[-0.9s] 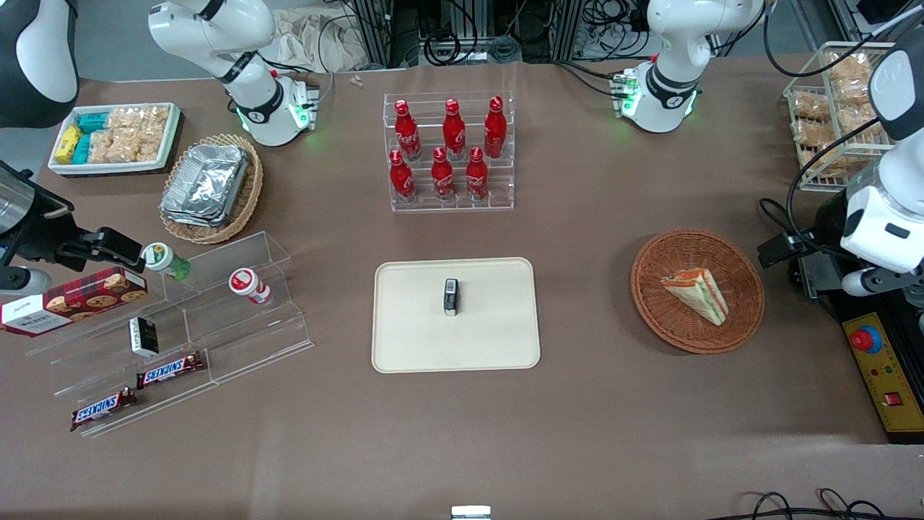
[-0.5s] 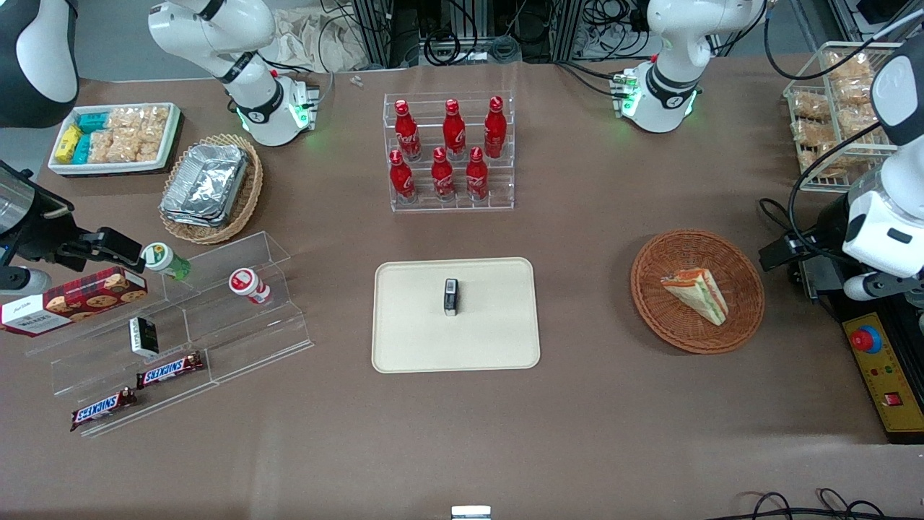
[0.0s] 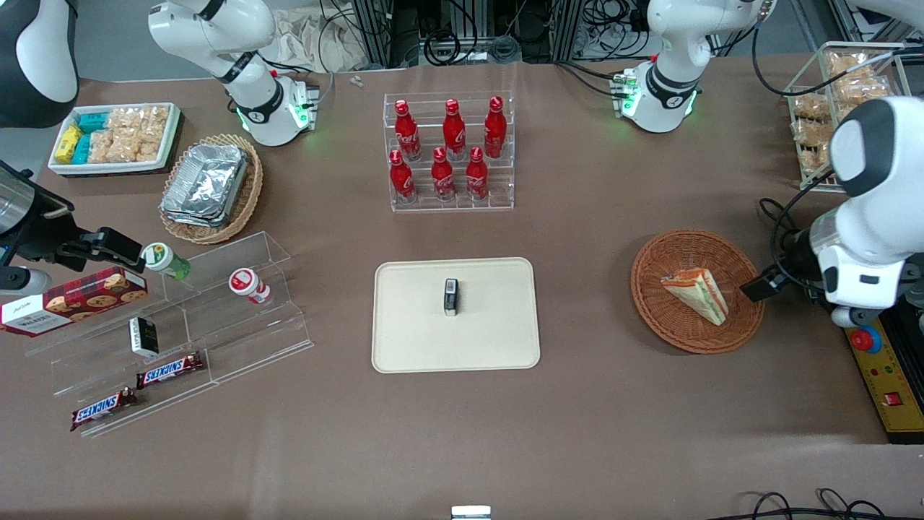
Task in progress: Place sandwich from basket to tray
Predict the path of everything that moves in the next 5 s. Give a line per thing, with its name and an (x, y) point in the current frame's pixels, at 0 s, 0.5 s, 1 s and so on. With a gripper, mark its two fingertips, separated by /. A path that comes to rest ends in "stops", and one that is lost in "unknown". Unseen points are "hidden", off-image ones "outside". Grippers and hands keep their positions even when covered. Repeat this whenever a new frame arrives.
wrapped triangular sandwich: (697, 293) (697, 293) (697, 293) (697, 293) (697, 293) (697, 293) (702, 291) (726, 279) (745, 272) (701, 275) hidden
gripper: (746, 293)/(780, 263) (715, 296)/(736, 261) (695, 302)/(714, 269) (689, 304)/(707, 272) (687, 305)/(705, 273) (692, 304)/(706, 278) (697, 295)/(701, 289) (726, 281)/(730, 275) (760, 274)/(767, 268) (710, 267)/(719, 265) (598, 282)/(606, 282)

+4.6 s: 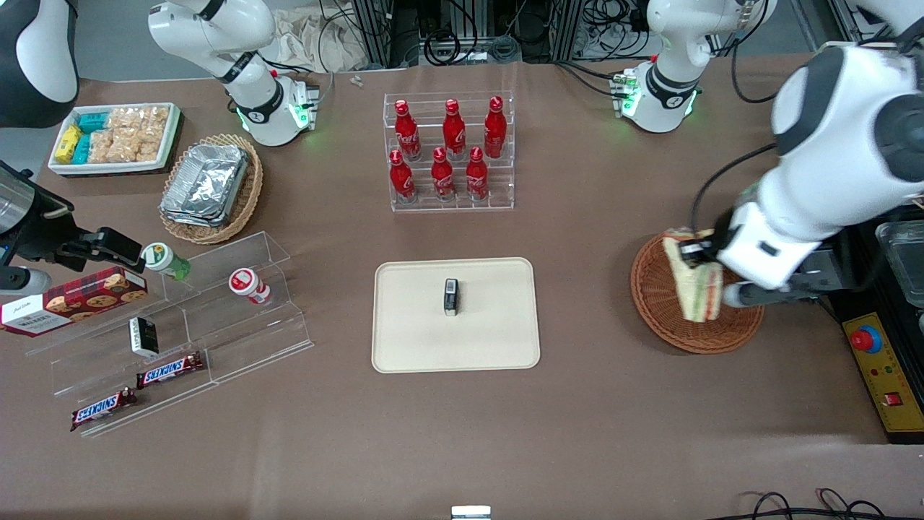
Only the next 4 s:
wrapped triangular sandwich: (694, 276) hidden hidden hidden hidden hidden hidden (508, 316) (508, 316)
gripper: (688, 265)/(697, 264) (582, 284)/(590, 284) (522, 306)/(529, 305) (504, 308)/(511, 307) (507, 309)/(514, 309) (497, 311)/(525, 309) (514, 324)/(556, 318) (613, 323)/(661, 308) (659, 273)/(708, 259)

